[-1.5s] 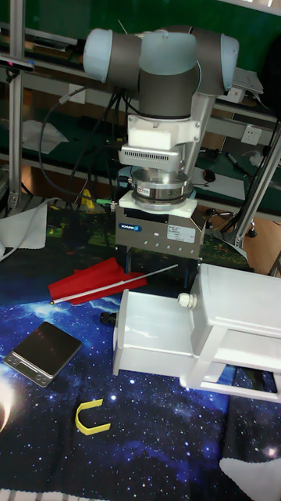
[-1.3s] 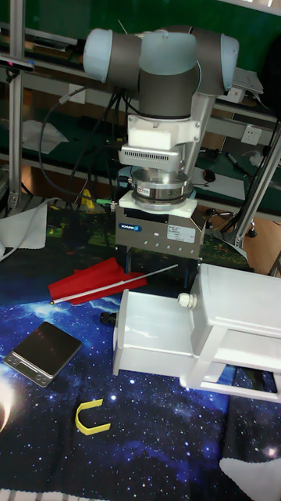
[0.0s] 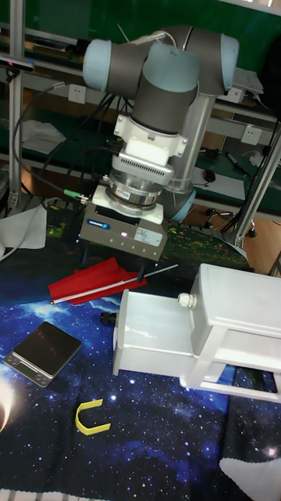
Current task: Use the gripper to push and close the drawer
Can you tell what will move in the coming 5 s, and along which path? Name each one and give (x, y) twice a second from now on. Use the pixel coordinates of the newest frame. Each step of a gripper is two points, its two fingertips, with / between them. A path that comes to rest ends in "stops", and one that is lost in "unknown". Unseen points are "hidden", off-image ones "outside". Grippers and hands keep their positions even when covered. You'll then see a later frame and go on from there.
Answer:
gripper: (82, 264)/(139, 282) (76, 269)/(132, 287) (69, 275)/(125, 293) (62, 280)/(118, 299) (62, 284)/(118, 301) (62, 287)/(119, 304) (58, 289)/(115, 305) (56, 289)/(113, 305) (54, 289)/(110, 305) (54, 286)/(110, 302) (50, 286)/(106, 301)

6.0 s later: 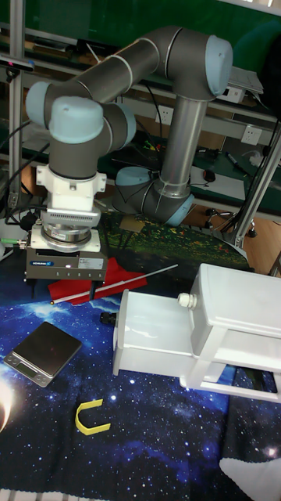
white plastic drawer with black knob: (165, 335) (165, 335) (165, 335) (165, 335) (165, 335) (165, 335) (165, 335) (168, 336) (176, 339) (179, 339) (181, 340)
gripper: (32, 298)/(91, 300) (30, 301)/(88, 305) (28, 305)/(85, 311) (28, 309)/(85, 316) (39, 314)/(96, 322) (48, 316)/(104, 325) (56, 316)/(112, 326) (62, 318)/(118, 327) (71, 320)/(127, 328) (64, 318)/(121, 326) (56, 316)/(115, 324)

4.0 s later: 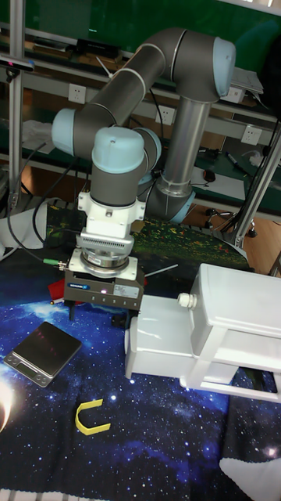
white plastic drawer with black knob: (176, 339) (179, 339) (181, 340) (181, 340) (181, 340) (181, 340) (191, 341) (208, 343) (220, 345) (227, 346) (227, 346)
gripper: (71, 320)/(127, 328) (64, 318)/(121, 326) (56, 316)/(115, 324) (58, 321)/(117, 328) (63, 327)/(120, 333) (67, 333)/(124, 338) (81, 336)/(137, 339) (102, 337)/(158, 339) (115, 339)/(171, 339) (119, 342)/(175, 341) (108, 347)/(166, 346)

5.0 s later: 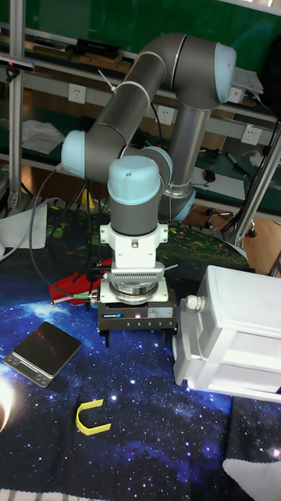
gripper: (108, 347)/(166, 346) (97, 345)/(155, 345) (87, 342)/(145, 344) (76, 340)/(135, 343) (72, 340)/(132, 344) (67, 341)/(128, 346) (63, 342)/(124, 348) (90, 363)/(154, 368) (106, 364)/(169, 368) (120, 361)/(179, 364) (117, 356)/(175, 358)

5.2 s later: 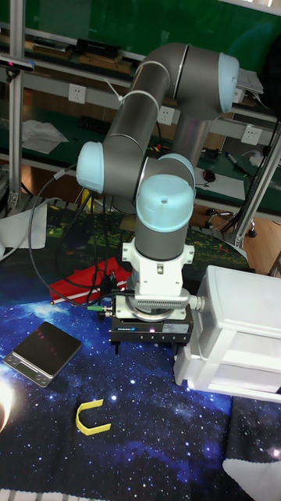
white plastic drawer with black knob: (227, 346) (230, 346) (234, 347) (237, 347) (240, 348) stops
gripper: (116, 354)/(174, 355) (123, 354)/(181, 353) (130, 353)/(188, 352) (135, 354)/(193, 351) (134, 355)/(192, 350) (123, 352)/(182, 347) (102, 344)/(164, 344) (81, 336)/(146, 340) (69, 326)/(135, 335) (72, 314)/(136, 326) (71, 312)/(135, 325)

